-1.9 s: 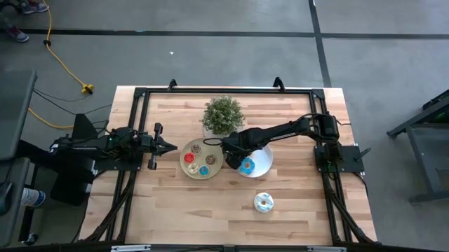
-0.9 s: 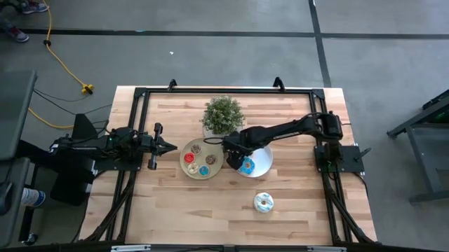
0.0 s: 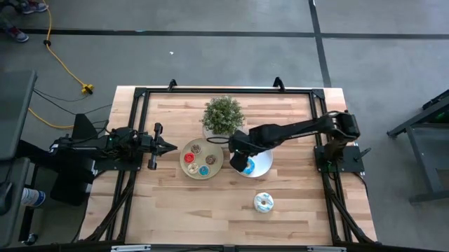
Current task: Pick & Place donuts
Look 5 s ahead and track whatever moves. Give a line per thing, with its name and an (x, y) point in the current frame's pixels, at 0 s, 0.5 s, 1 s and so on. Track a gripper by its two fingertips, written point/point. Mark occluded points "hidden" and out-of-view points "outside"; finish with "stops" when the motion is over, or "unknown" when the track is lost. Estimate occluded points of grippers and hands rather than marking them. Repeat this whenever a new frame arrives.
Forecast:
robot's right gripper: (238, 156)/(245, 148) (242, 167)/(247, 157) (266, 200)/(264, 186) (294, 223)/(285, 211) (289, 234)/(279, 224) (275, 223)/(269, 211) (270, 218)/(266, 206) (272, 212)/(268, 200) (268, 215)/(264, 203) stops

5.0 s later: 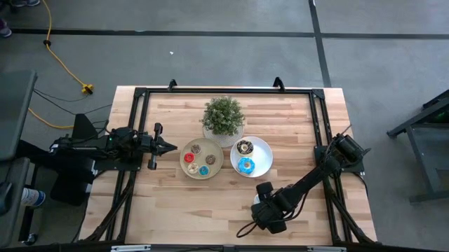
white donut with blue drizzle: (263, 202) (263, 202) (263, 202) (262, 202) (262, 202) (262, 202) (262, 202) (262, 202) (262, 196) (263, 186) hidden
robot's right gripper: (266, 216)/(263, 204) (264, 215)/(261, 203) (263, 213)/(261, 204) (263, 212)/(262, 206) (264, 213)/(262, 207) (264, 214)/(262, 207) (264, 213)/(262, 207) (264, 213)/(262, 207) (263, 212)/(261, 205) (264, 197)/(263, 191) (263, 175)/(263, 169)

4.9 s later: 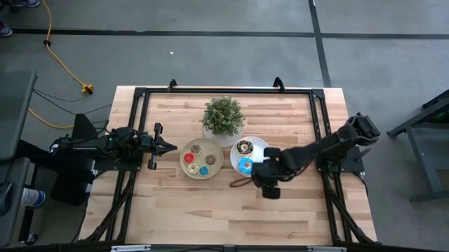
robot's right gripper: (264, 179)/(264, 173) (260, 163)/(262, 157) (259, 158)/(261, 152) (259, 157)/(260, 151) (264, 158)/(263, 152) (262, 162)/(262, 156) (260, 164)/(259, 158) (260, 168)/(259, 158) (258, 167)/(258, 157) (261, 168)/(262, 157) (258, 170)/(258, 160)

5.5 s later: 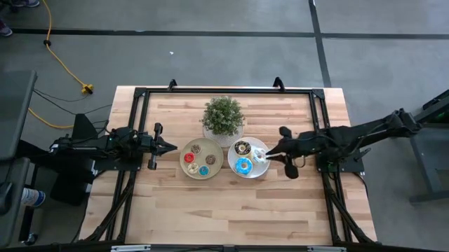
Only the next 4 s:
robot's right gripper: (265, 159)/(265, 156) (278, 148)/(278, 148) (278, 147)/(278, 147) (283, 145)/(283, 145) (287, 146)/(287, 146) (285, 149)/(285, 149) stops

